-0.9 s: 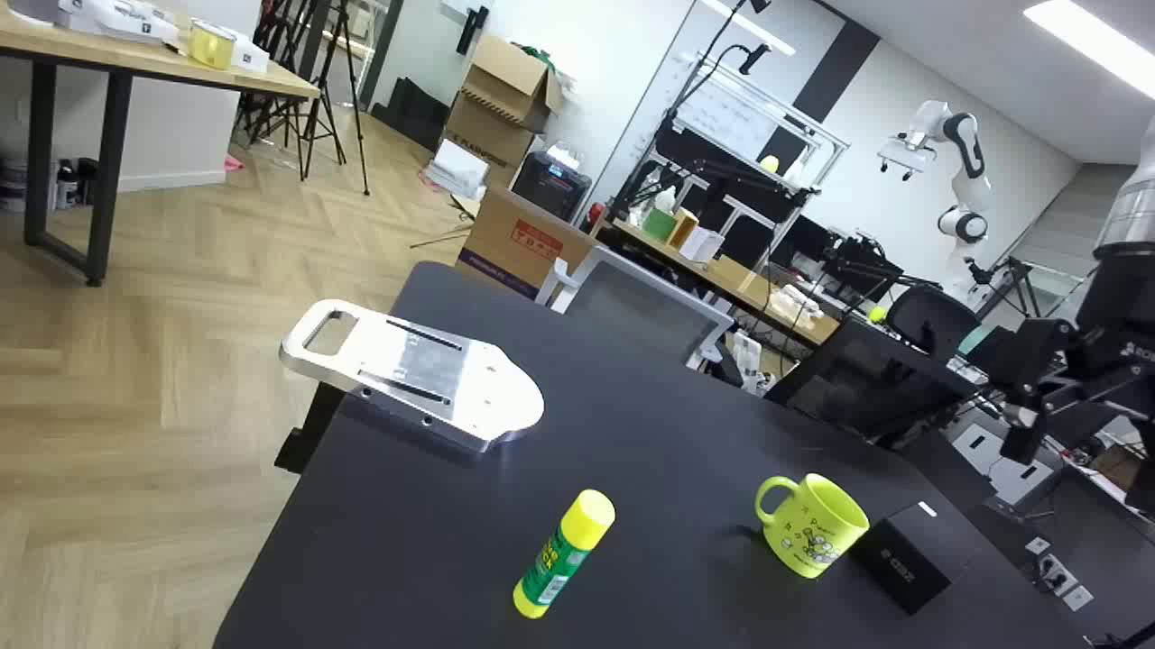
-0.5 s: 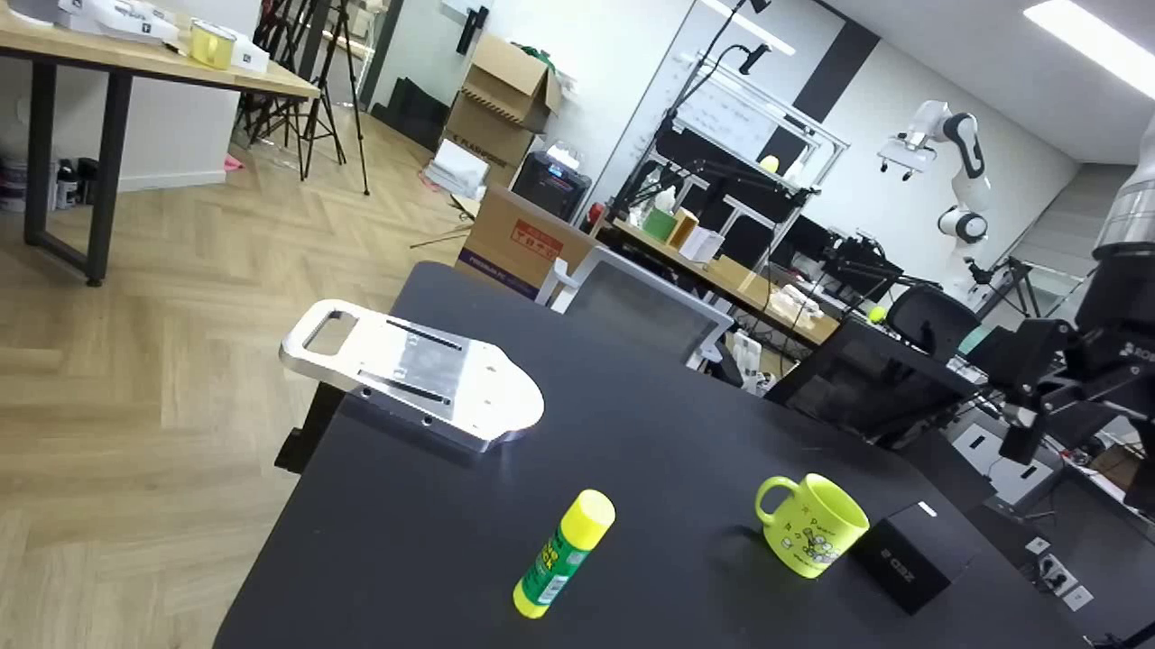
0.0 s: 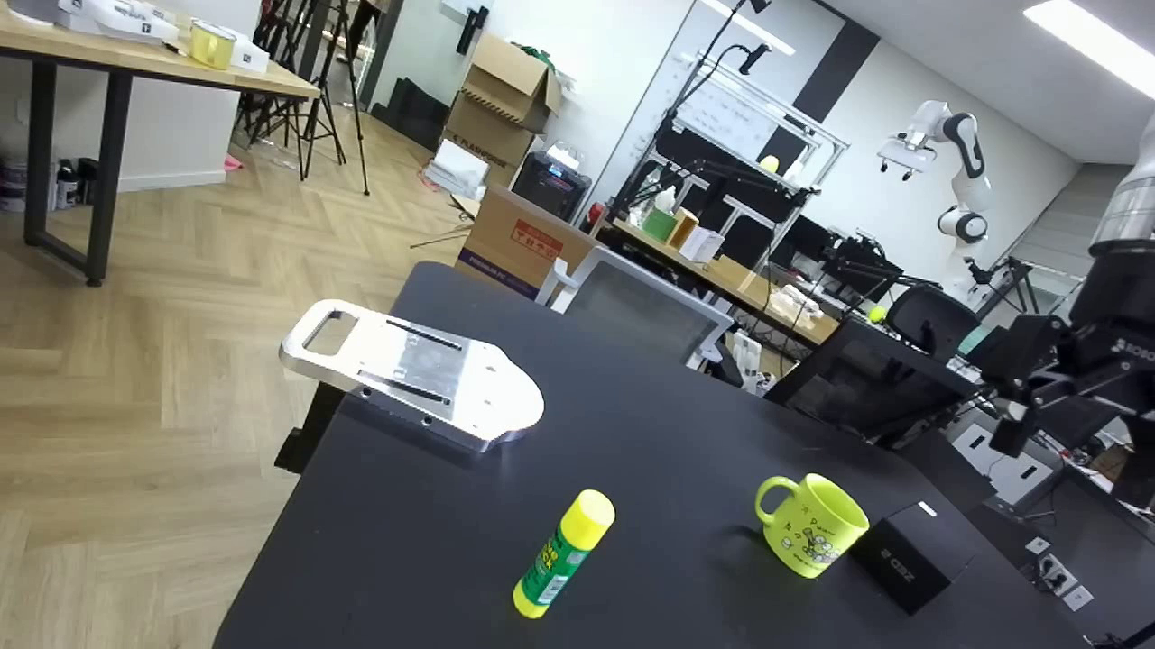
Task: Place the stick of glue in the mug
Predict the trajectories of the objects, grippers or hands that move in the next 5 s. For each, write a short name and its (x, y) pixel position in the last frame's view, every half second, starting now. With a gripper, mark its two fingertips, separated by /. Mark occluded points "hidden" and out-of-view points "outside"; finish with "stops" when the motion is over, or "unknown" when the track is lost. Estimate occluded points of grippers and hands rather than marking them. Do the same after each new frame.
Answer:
green and yellow glue stick: (563, 553) (563, 553) (563, 553) (563, 553) (563, 553) (563, 553) (563, 553) (563, 553) (563, 554) (575, 554) (647, 541)
black two-finger gripper: (1003, 451)/(1124, 501) (848, 385)/(952, 427) (713, 357)/(806, 391) (612, 353)/(701, 380) (574, 391)/(670, 411) (535, 428)/(639, 443) (517, 463)/(625, 476) (528, 494)/(636, 514) (537, 521)/(634, 544) (563, 527)/(614, 547) (648, 511)/(690, 534)

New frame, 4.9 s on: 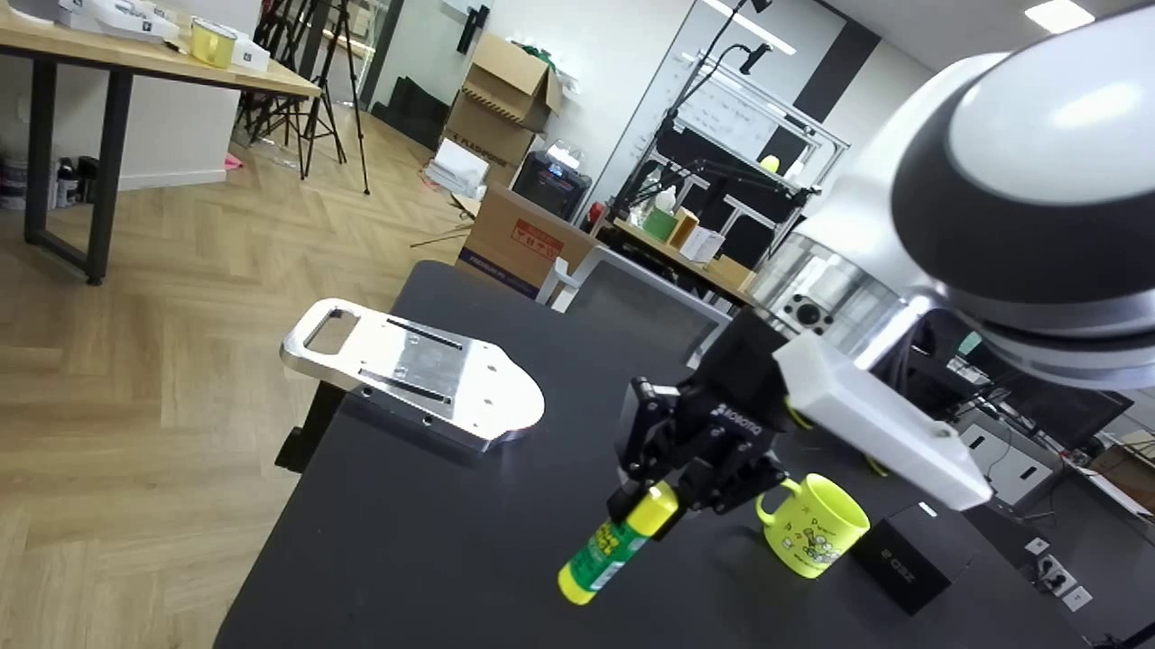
green and yellow glue stick: (617, 543) (837, 532) (1058, 521) (1084, 521) (1098, 515) (986, 466) (880, 451) (847, 459) (839, 472) (833, 487) (818, 498)
lime green cartoon mug: (812, 525) (812, 525) (812, 525) (812, 525) (812, 525) (812, 525) (812, 525) (803, 511) (794, 503) stops
black two-finger gripper: (619, 512)/(661, 535) (838, 503)/(883, 526) (1058, 494)/(1106, 517) (1087, 495)/(1132, 517) (1103, 489)/(1144, 512) (988, 442)/(1022, 464) (885, 431)/(910, 452) (856, 439)/(877, 460) (849, 450)/(870, 472) (842, 461)/(868, 484) (841, 457)/(883, 488)

